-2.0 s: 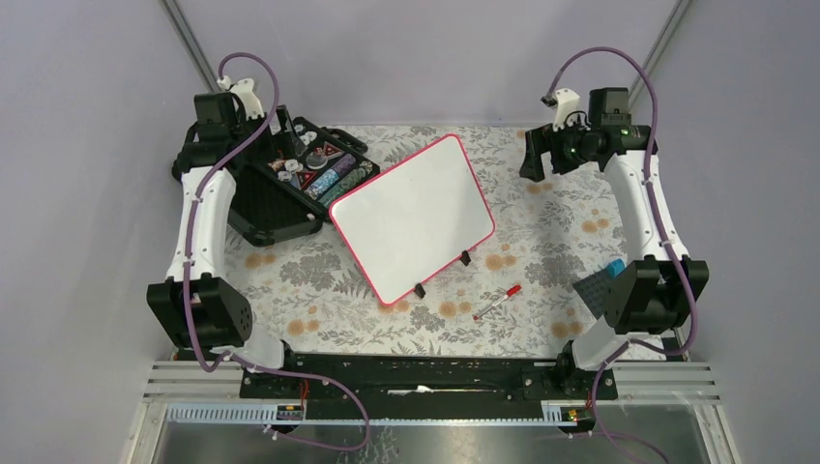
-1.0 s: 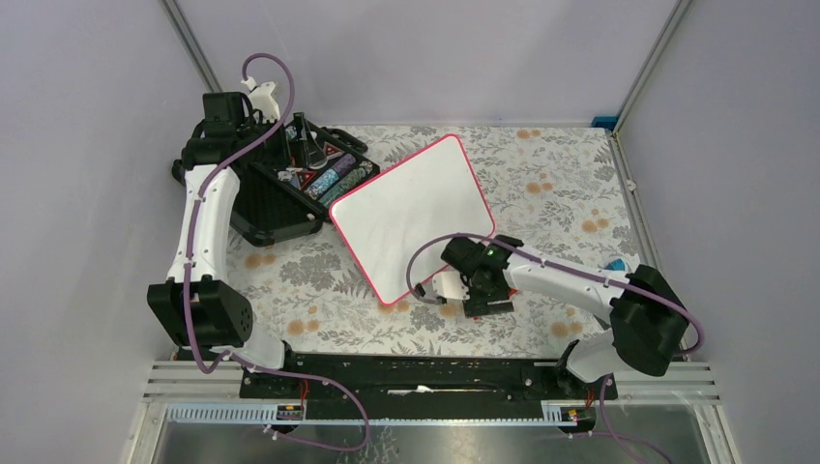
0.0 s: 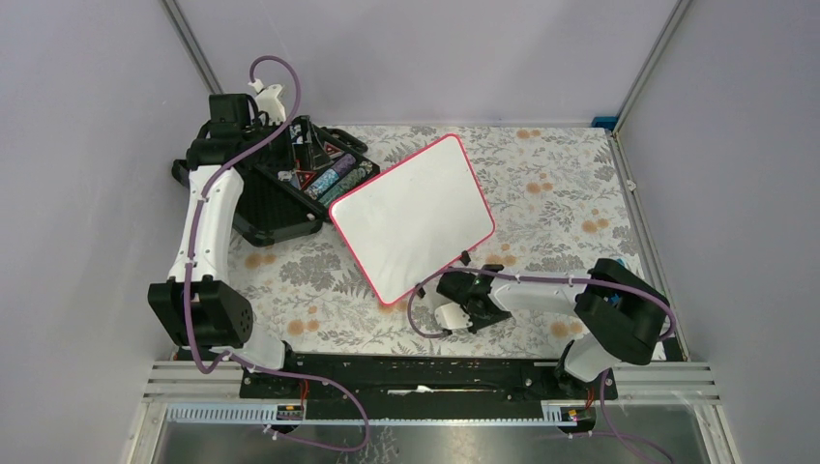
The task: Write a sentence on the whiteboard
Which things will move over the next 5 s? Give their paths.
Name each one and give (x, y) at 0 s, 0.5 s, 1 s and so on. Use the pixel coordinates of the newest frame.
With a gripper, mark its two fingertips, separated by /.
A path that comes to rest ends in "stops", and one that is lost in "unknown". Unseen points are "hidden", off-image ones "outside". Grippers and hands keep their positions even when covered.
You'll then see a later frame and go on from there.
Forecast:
white marker pen: hidden hidden (469, 165) (463, 153) (459, 144) (454, 158) (449, 175) (443, 201) (450, 217) (450, 223) (449, 226)
red marker cap: hidden hidden (464, 194) (452, 180) (444, 171) (436, 183) (427, 197) (418, 219) (421, 232) (422, 238) (419, 242)
robot's left gripper: (299, 159)/(330, 159) (300, 154)/(331, 155) (328, 139)/(356, 149) (406, 167)/(422, 186) (439, 177)/(449, 190) (447, 180)/(449, 182) (432, 202)/(433, 203) (418, 227)/(418, 228) (421, 239)/(421, 240) (422, 245)/(422, 247) (419, 248)/(419, 249)
robot's right gripper: (503, 311)/(500, 303) (468, 293)/(468, 293) (461, 193)/(461, 193) (460, 144)/(460, 144) (453, 147)/(453, 147) (451, 152)/(451, 152) (446, 173)/(455, 173) (445, 207)/(452, 201) (437, 227)/(443, 220) (434, 230)/(438, 227) (434, 235)/(435, 233)

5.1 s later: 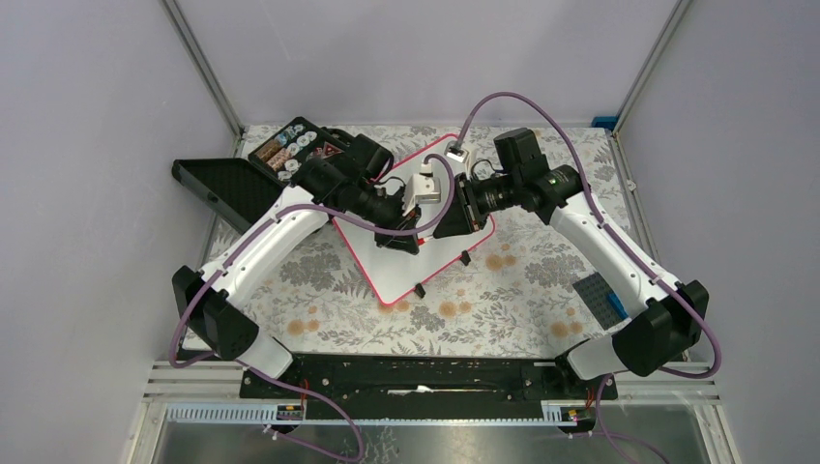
white marker pen: (448, 227) (451, 222) (477, 199) (534, 173) (539, 177) (537, 176) (535, 176) (531, 164) (477, 168) (425, 188) (397, 205)
red marker cap: (419, 242) (422, 236) (409, 262) (443, 291) hidden hidden hidden (466, 309) stops
robot's left gripper: (419, 248)/(419, 249) (423, 243)/(423, 245) (402, 264)/(403, 266) (448, 302)/(448, 303) (465, 312)/(466, 314) (466, 306)/(467, 313) (464, 296)/(469, 320) (447, 229)/(460, 258) (327, 176)/(356, 189) (304, 196)/(331, 199) (312, 198)/(332, 200)
robot's right gripper: (434, 235)/(435, 233) (441, 228)/(442, 227) (469, 199)/(471, 197) (529, 172)/(531, 172) (531, 174)/(532, 175) (529, 173)/(530, 174) (528, 174)/(530, 174) (526, 163)/(527, 163) (470, 163)/(471, 162) (409, 192)/(410, 190) (388, 209)/(389, 207)

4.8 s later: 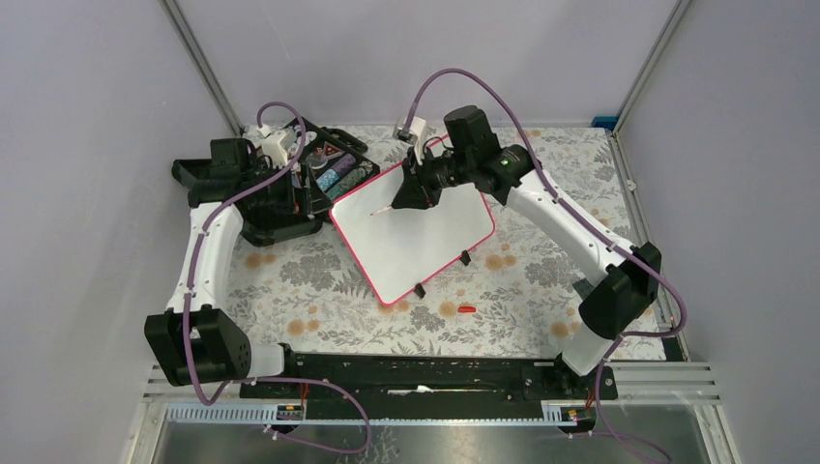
red-framed whiteboard: (413, 219) (413, 219) (413, 219) (414, 219) (423, 226) (431, 233) stops
white marker pen: (398, 205) (393, 206) (426, 190) (448, 186) (451, 189) (453, 194) (438, 195) (407, 204) (392, 212) stops
robot's left gripper: (307, 201)/(332, 203) (325, 198)/(336, 200) (355, 183)/(362, 185) (395, 190)/(396, 190) (407, 195)/(407, 196) (418, 200)/(420, 201) (361, 179)/(371, 183) (357, 207)/(362, 208) stops
robot's right gripper: (392, 205)/(393, 202) (385, 204)/(386, 202) (421, 189)/(421, 187) (447, 182)/(448, 180) (448, 188)/(449, 186) (449, 193)/(450, 191) (440, 193)/(441, 191) (399, 208)/(400, 205) (386, 212)/(388, 210) (383, 217)/(384, 214) (381, 218)/(383, 215)

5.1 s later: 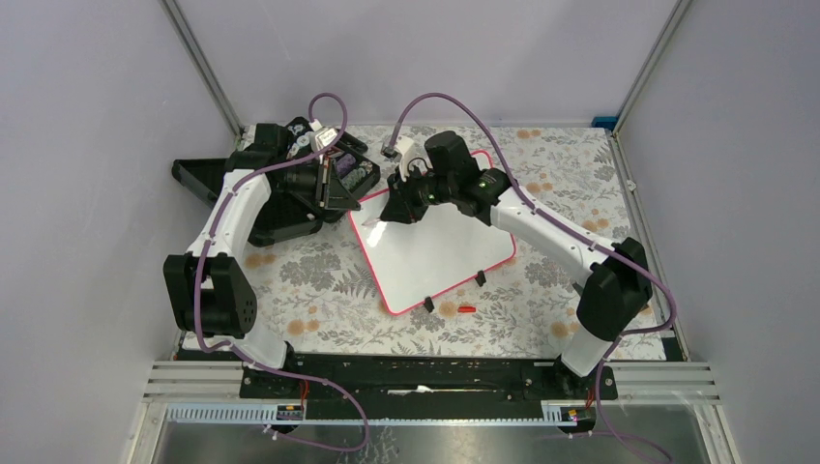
white marker pen: (388, 215) (392, 212) (399, 207) (395, 211) (393, 213) (396, 218) (401, 227) (401, 232) (399, 225) (400, 224) (406, 219)
robot's right gripper: (381, 217)/(383, 215) (385, 213)/(387, 211) (394, 205)/(395, 203) (388, 212)/(390, 210) (388, 214)/(389, 211) (388, 216)/(390, 214) (396, 233)/(397, 231) (396, 235)/(397, 233) (392, 226)/(394, 224) (393, 224)/(395, 222) (398, 221)/(399, 219)

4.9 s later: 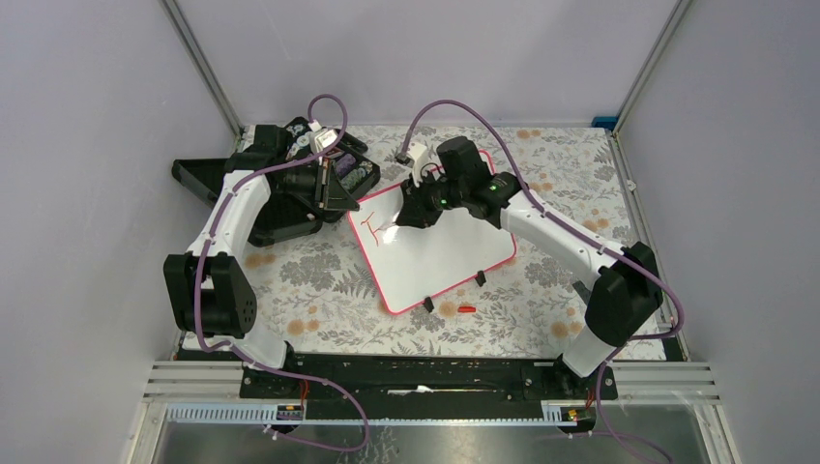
robot's right gripper: (397, 221)/(399, 219) (412, 206)/(413, 204) (406, 216)/(408, 214) (405, 216)/(407, 214) (402, 218)/(404, 216) (396, 222)/(398, 220) (399, 229)/(401, 227) (405, 224)/(407, 222) (405, 215)/(407, 213) (405, 220)/(407, 218) (408, 224)/(410, 222)

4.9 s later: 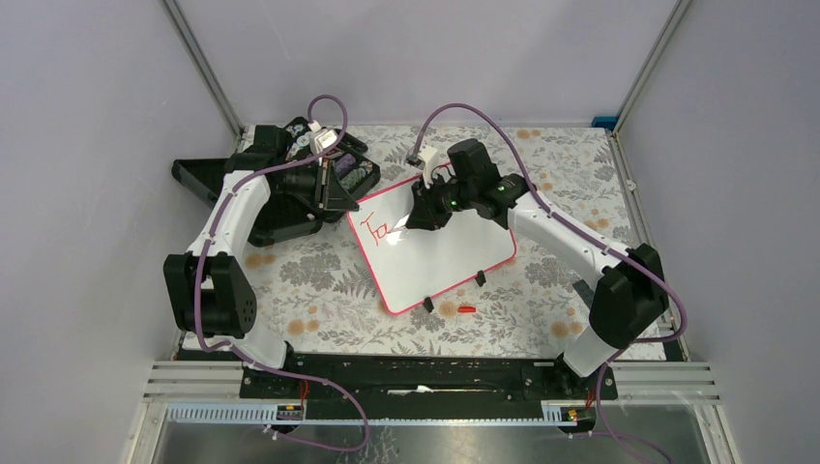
white marker pen: (414, 224) (417, 218) (417, 213) (419, 211) (422, 209) (422, 217) (422, 216) (419, 209) (420, 207) stops
robot's right gripper: (408, 224)/(409, 222) (413, 219)/(415, 217) (411, 213)/(412, 211) (411, 214)/(412, 212) (415, 209)/(417, 207) (414, 220)/(415, 218) (418, 220)/(420, 218) (412, 206)/(413, 204) (410, 208)/(412, 206) (412, 209)/(414, 207) (421, 207)/(423, 205)

